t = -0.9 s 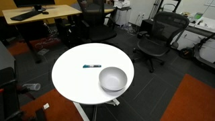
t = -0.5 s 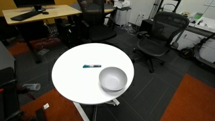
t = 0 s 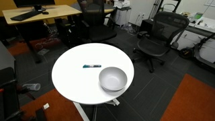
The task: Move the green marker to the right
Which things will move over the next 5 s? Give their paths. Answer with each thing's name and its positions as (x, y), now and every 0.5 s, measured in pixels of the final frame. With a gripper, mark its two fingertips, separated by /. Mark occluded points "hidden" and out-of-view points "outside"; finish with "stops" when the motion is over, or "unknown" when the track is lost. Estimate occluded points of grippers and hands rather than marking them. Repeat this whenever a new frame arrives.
green marker: (92, 66) (92, 66) (92, 66) (92, 66) (92, 66) (92, 66) (92, 66) (92, 66) (92, 66) (90, 67) (85, 69)
gripper: outside (25, 28)/(27, 22) (50, 44)/(53, 36) (65, 57)/(69, 48) (78, 60)/(81, 51) (86, 62)/(87, 53) (91, 64)/(91, 56) (92, 67)/(92, 59) (93, 69)/(93, 62) (94, 67)/(94, 65) (91, 66)/(91, 64)

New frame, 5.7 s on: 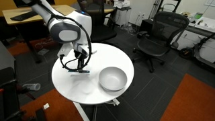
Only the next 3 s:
green marker: (79, 71) (76, 80) (78, 85) (81, 86) (81, 87) (81, 89) (81, 90)
gripper: (81, 72)/(81, 70) (77, 82)/(78, 80) (80, 87)/(81, 84) (82, 88)/(83, 86) (83, 89)/(85, 84) (82, 89)/(87, 77) (74, 83)/(80, 71)

